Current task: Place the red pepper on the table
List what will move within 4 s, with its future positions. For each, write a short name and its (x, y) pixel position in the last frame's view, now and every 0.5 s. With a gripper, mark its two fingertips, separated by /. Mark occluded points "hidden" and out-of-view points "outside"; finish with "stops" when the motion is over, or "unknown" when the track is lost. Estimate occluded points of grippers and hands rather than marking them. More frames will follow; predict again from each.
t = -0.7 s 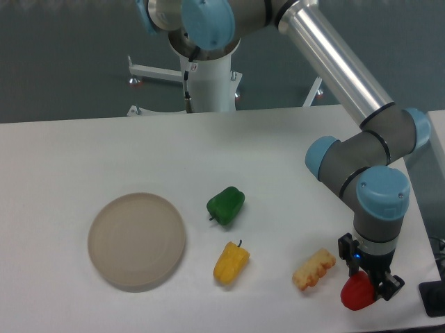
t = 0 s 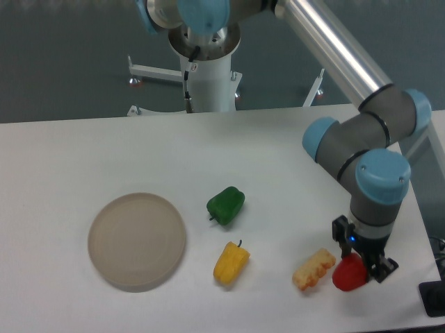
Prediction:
red pepper: (350, 273) (335, 241) (320, 208) (311, 196) (307, 199) stops
gripper: (363, 273)/(350, 260) (354, 218)/(342, 205) (331, 195)/(321, 182) (321, 200)/(312, 188) (319, 203)/(310, 191) (318, 204)/(309, 191) (318, 205)/(307, 191) (320, 207)/(307, 188) (330, 210)/(309, 182)

